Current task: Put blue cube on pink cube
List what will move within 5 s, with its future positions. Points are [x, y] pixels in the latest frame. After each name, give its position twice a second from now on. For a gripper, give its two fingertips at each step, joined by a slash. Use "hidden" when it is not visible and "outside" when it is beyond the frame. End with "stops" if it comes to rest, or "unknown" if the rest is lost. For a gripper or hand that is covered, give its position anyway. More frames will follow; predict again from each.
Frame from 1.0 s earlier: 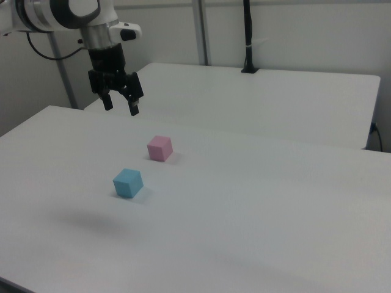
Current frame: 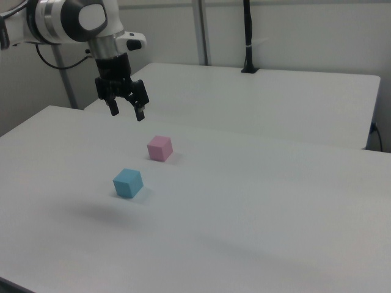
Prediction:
blue cube: [128, 183] [128, 183] [128, 183] [128, 183] [128, 183] [126, 172] [122, 159] [120, 146] [131, 141] [142, 136] [152, 133]
gripper: [141, 120]/[117, 115] [141, 120]/[117, 115] [132, 128]/[108, 124] [125, 152]/[102, 148] [130, 174]/[107, 172] [138, 186]/[117, 183] [135, 186]/[122, 184] [125, 149]/[111, 147] [131, 130]/[117, 128] [156, 143]/[143, 141] [157, 137]/[145, 135]

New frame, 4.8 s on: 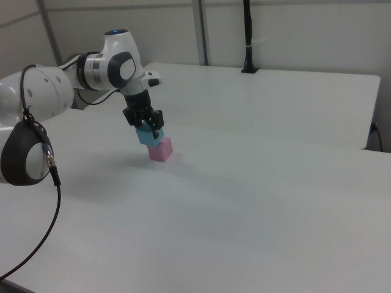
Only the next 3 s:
blue cube: [150, 133] [156, 133] [158, 133] stops
gripper: [157, 138]/[144, 136] [162, 139]/[150, 137] [167, 138]/[150, 136] [165, 140]/[146, 138] [157, 118]/[137, 116] [123, 102]/[101, 101] [117, 122]/[95, 119]

